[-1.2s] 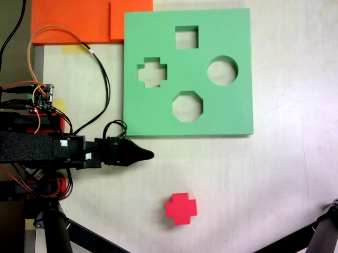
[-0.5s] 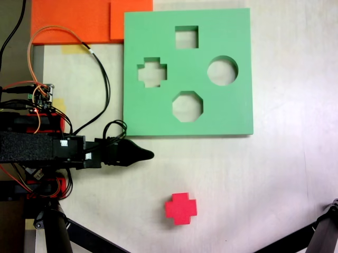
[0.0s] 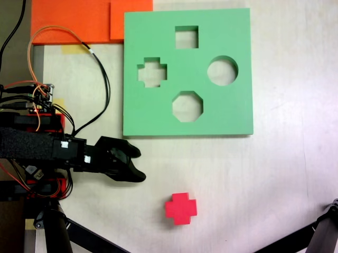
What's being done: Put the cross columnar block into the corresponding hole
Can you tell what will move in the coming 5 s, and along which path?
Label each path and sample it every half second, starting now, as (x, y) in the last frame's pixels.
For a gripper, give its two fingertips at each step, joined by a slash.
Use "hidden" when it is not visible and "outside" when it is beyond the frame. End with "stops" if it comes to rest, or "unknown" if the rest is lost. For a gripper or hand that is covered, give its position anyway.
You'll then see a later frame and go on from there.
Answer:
red cross-shaped block: (181, 208) (181, 208) (181, 208) (181, 208) (181, 208) (177, 186) (172, 150) (165, 111) (151, 65) (149, 63) (147, 62)
black robot gripper: (140, 154)/(145, 178) (132, 163)/(138, 187) (164, 186)/(166, 217) (182, 195)/(186, 238) (182, 197)/(185, 237) (177, 175)/(178, 211) (170, 137)/(168, 170) (161, 97)/(157, 127) (149, 50)/(145, 77) (146, 48)/(140, 76) (144, 47)/(136, 74)

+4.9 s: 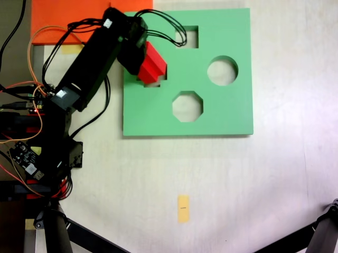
red cross-shaped block: (147, 62) (146, 60) (144, 62) (141, 68) (143, 68) (146, 67) (149, 66) (150, 67) stops
black robot gripper: (144, 47)/(136, 74) (142, 45)/(135, 73) (139, 47)/(132, 76) (137, 53)/(130, 81) (139, 52)/(133, 81) (145, 51)/(139, 79) (151, 51)/(146, 78) (149, 60)/(152, 96) (148, 70)/(158, 114) (148, 86)/(162, 131) (151, 124)/(157, 145)

